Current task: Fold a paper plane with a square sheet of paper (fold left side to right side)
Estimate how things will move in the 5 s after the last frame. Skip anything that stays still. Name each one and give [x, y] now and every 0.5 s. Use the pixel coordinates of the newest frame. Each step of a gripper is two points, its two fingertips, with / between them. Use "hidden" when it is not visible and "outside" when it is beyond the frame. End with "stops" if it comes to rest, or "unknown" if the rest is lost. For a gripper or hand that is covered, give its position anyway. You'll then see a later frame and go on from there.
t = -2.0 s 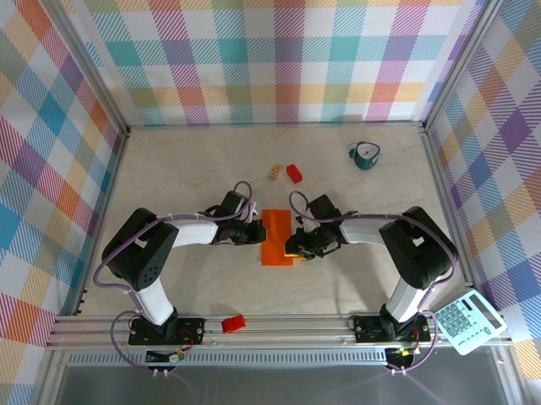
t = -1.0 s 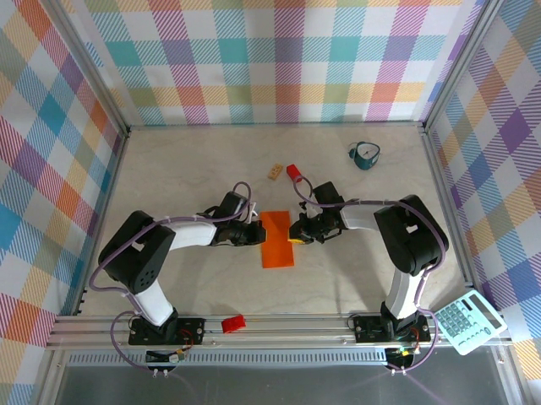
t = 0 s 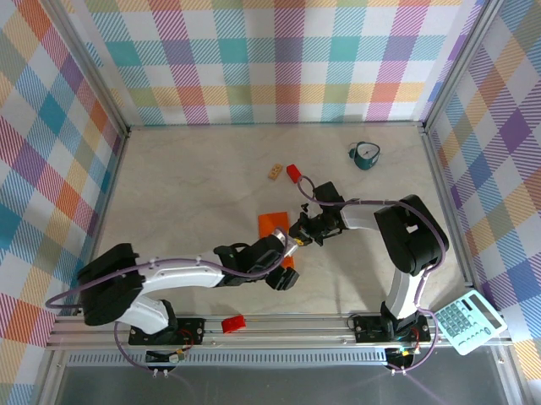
robot's left gripper: [278, 260]/[294, 274] [283, 253]/[295, 265] [285, 257]/[286, 258] [283, 256]/[283, 256] [279, 251]/[279, 251] [278, 256]/[278, 256] [275, 255]/[275, 255] [273, 253]/[273, 253] [268, 252]/[268, 252] [266, 251]/[266, 251] [264, 248]/[264, 248]
robot's right gripper: [288, 241]/[288, 241] [288, 240]/[288, 240] [287, 239]/[288, 239] [288, 220]/[294, 224] [305, 227]/[306, 227] [291, 257]/[291, 257] [287, 264]/[288, 264] stops

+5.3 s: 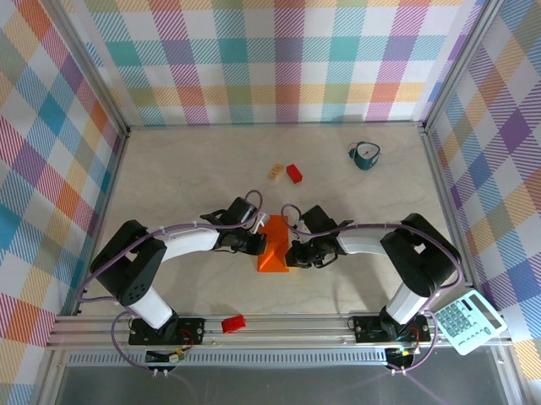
robot's right gripper: [288, 265]/[288, 265] [288, 265]/[288, 265] [288, 265]/[288, 265] [288, 266]/[288, 266] [288, 266]/[288, 266] [287, 266]/[288, 266] [288, 266]/[288, 266] [287, 261]/[287, 261] [275, 247]/[275, 247] stops

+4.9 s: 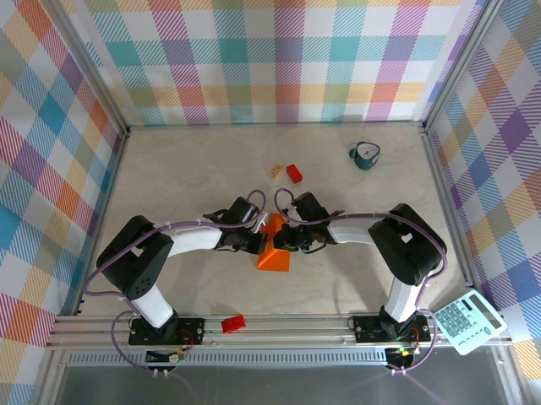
robot's left gripper: [263, 245]/[263, 245] [263, 245]/[263, 245] [260, 242]/[264, 244] [263, 244]/[264, 244] [271, 256]/[271, 256] [268, 259]/[268, 259] [265, 261]/[265, 261] stops
robot's right gripper: [274, 247]/[275, 247] [277, 250]/[277, 250] [278, 250]/[278, 250] [277, 251]/[278, 251] [277, 251]/[278, 251] [277, 251]/[278, 251] [278, 251]/[278, 251] [278, 251]/[278, 251] [277, 251]/[278, 251] [270, 251]/[270, 251] [269, 256]/[269, 256]

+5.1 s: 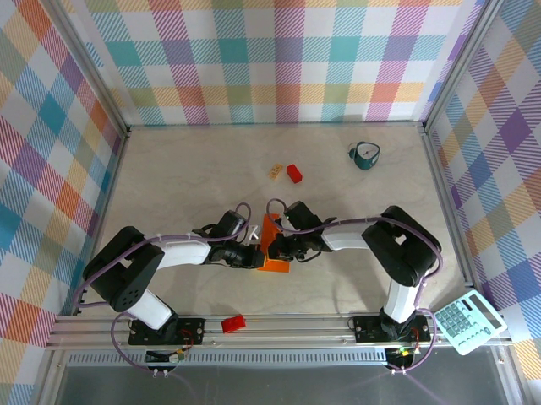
robot's left gripper: [263, 263]/[264, 263] [263, 263]/[263, 263] [263, 263]/[264, 263] [264, 263]/[264, 263] [264, 262]/[264, 262] [264, 262]/[264, 262] [269, 254]/[270, 254] [273, 256]/[273, 256] [271, 259]/[272, 259] [267, 263]/[267, 263] [264, 266]/[264, 266]
robot's right gripper: [269, 258]/[269, 258] [270, 258]/[270, 258] [274, 256]/[274, 256] [286, 246]/[286, 246] [295, 238]/[295, 238] [281, 251]/[281, 251] stops

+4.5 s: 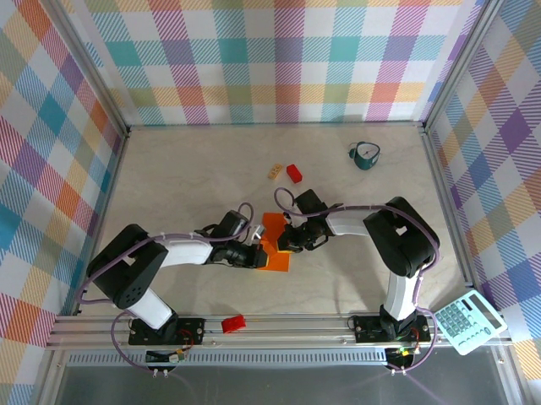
orange folded paper: [275, 241] [275, 241] [278, 241] [278, 240] [278, 240] [278, 239] [278, 238] [278, 224] [277, 195] [270, 188] [267, 191]
robot's left gripper: [267, 263]/[267, 263] [264, 266]/[264, 266] [255, 265]/[260, 265] [255, 244]/[264, 245] [265, 240]/[268, 240] [265, 235]/[265, 235] [262, 237]/[267, 238] [250, 224]/[259, 224] [239, 200]/[250, 203] [254, 198]/[258, 199] [255, 197]/[256, 197]
robot's right gripper: [281, 250]/[281, 251] [281, 251]/[281, 251] [282, 249]/[283, 249] [287, 233]/[304, 235] [288, 232]/[308, 237] [282, 233]/[297, 239] [276, 234]/[282, 237] [282, 230]/[282, 230] [284, 198]/[284, 198] [275, 193]/[275, 193] [274, 194]/[276, 192]

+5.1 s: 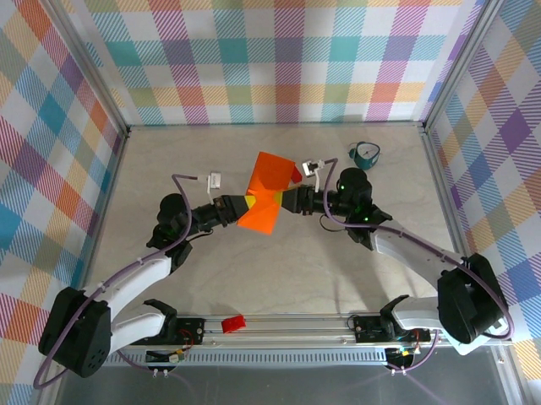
orange folded paper: [266, 192] [265, 202] [244, 220] [242, 235] [260, 244] [266, 243] [271, 243] stops
robot's left gripper: [254, 197]/[254, 197] [255, 206]/[256, 206] [239, 221]/[239, 221] [245, 235]/[245, 235] [267, 245]/[267, 245] [278, 247]/[289, 250] [259, 222]/[275, 221] [244, 234]/[257, 229] [258, 242]/[263, 239] [262, 238]/[263, 237] [262, 238]/[262, 237]
robot's right gripper: [275, 195]/[279, 192] [300, 205]/[322, 203] [327, 208]/[356, 210] [336, 209]/[365, 214] [335, 213]/[364, 218] [330, 217]/[358, 222] [316, 222]/[334, 226] [299, 231]/[314, 236] [298, 231]/[312, 236] [290, 244]/[305, 244] [270, 277]/[286, 260]

